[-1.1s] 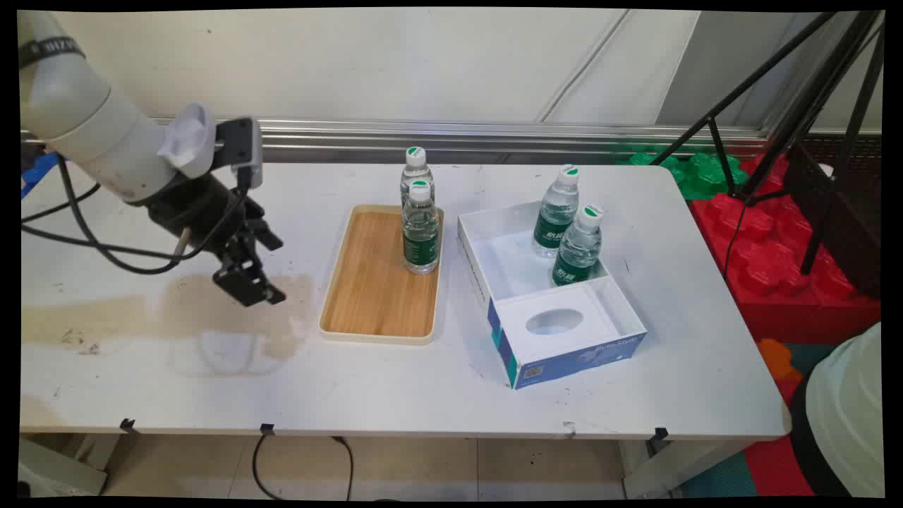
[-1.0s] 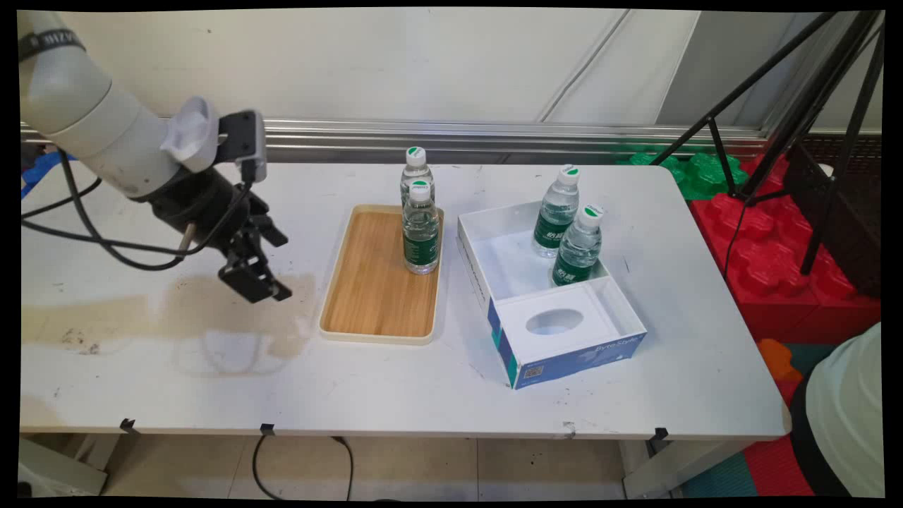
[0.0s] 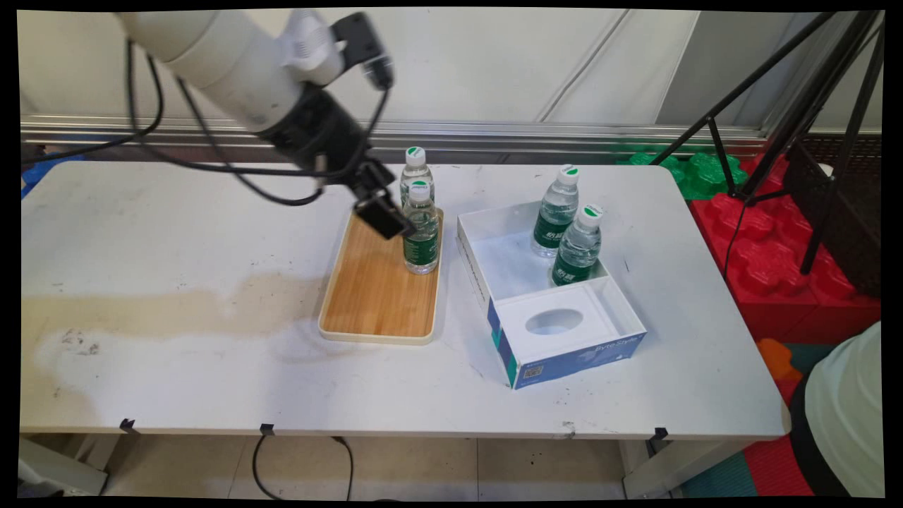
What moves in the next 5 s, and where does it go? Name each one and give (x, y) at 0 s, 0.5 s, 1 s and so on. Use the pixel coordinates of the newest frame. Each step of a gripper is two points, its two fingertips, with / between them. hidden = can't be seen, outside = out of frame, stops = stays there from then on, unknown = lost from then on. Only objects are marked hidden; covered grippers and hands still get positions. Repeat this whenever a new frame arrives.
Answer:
water bottle with green label: (577, 254) (577, 254) (577, 254) (577, 254) (577, 254) (579, 252) (577, 240) (572, 219) (567, 199) (509, 195) (445, 199)
black robot gripper: (411, 231)/(395, 182) (482, 227)/(460, 179) (540, 234)/(513, 186) (582, 246)/(554, 200) (606, 261)/(577, 215) (611, 260)/(587, 224) (608, 243)/(586, 215) (604, 220)/(581, 192) (600, 198)/(576, 170) (538, 197)/(515, 168) (468, 204)/(449, 173)

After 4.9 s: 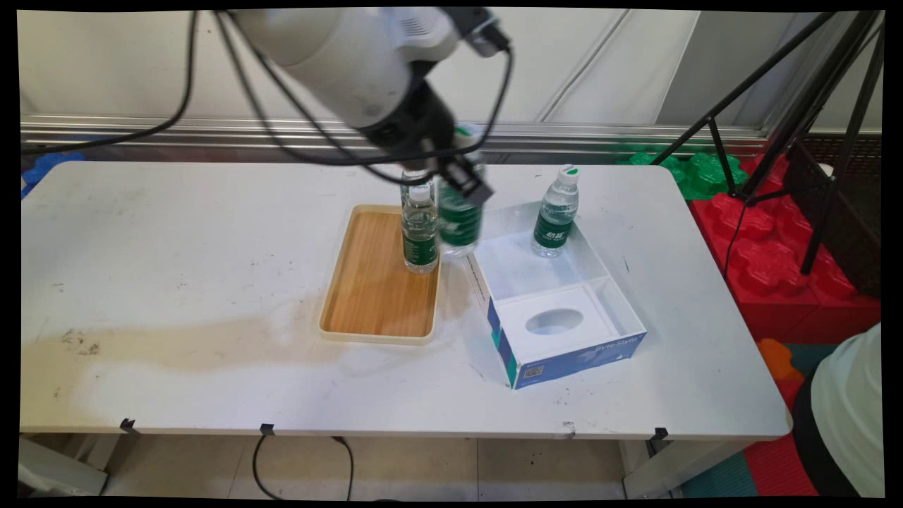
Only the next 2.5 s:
water bottle with green label: (461, 195) (402, 209) (364, 198) (346, 194) (358, 203) (369, 213)
black robot gripper: (485, 199)/(464, 169) (423, 215)/(408, 183) (384, 204)/(374, 176) (365, 198)/(355, 173) (374, 207)/(365, 183) (383, 216)/(375, 193)

